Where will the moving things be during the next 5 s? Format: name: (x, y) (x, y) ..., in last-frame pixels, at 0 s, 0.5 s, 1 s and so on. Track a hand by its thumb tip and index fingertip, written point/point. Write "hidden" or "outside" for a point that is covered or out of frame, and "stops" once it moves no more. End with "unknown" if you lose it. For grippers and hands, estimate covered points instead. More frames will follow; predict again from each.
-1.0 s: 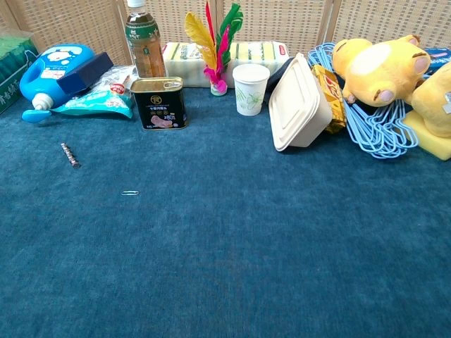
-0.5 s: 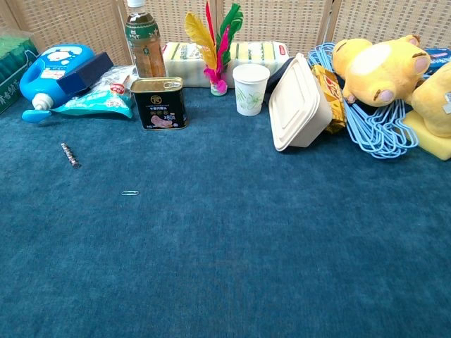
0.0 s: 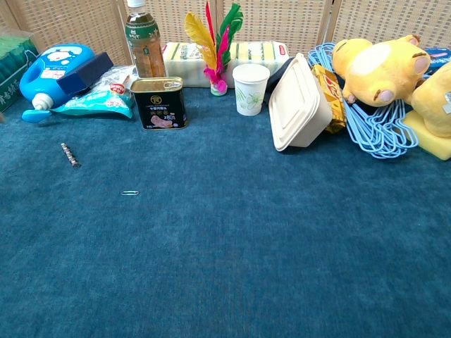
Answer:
beaded metal rod: (70, 156) (70, 156) (70, 156) (70, 156) (70, 156) (71, 155) (71, 154) (79, 154) stops
left robot hand: (0, 162)/(4, 120) (39, 154)/(68, 110) (63, 161)/(93, 103) (62, 166)/(94, 110) (64, 167)/(95, 112) (74, 164)/(102, 107) (78, 164)/(107, 109) (91, 159)/(116, 103) (74, 153)/(94, 106) (49, 157)/(63, 127) (47, 160)/(55, 140)

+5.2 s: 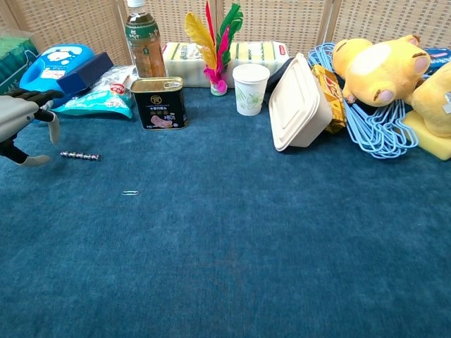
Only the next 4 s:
beaded metal rod: (80, 156) (80, 156) (80, 156) (80, 156) (83, 156) (85, 156) (81, 150) (73, 136) (72, 121)
left robot hand: (50, 158)/(55, 142) (56, 156)/(61, 144) (60, 158)/(63, 147) (61, 159)/(66, 150) (68, 158)/(68, 151) (70, 158)/(70, 152) (65, 150)/(65, 144) (57, 130)/(59, 125) (56, 106)/(61, 101)

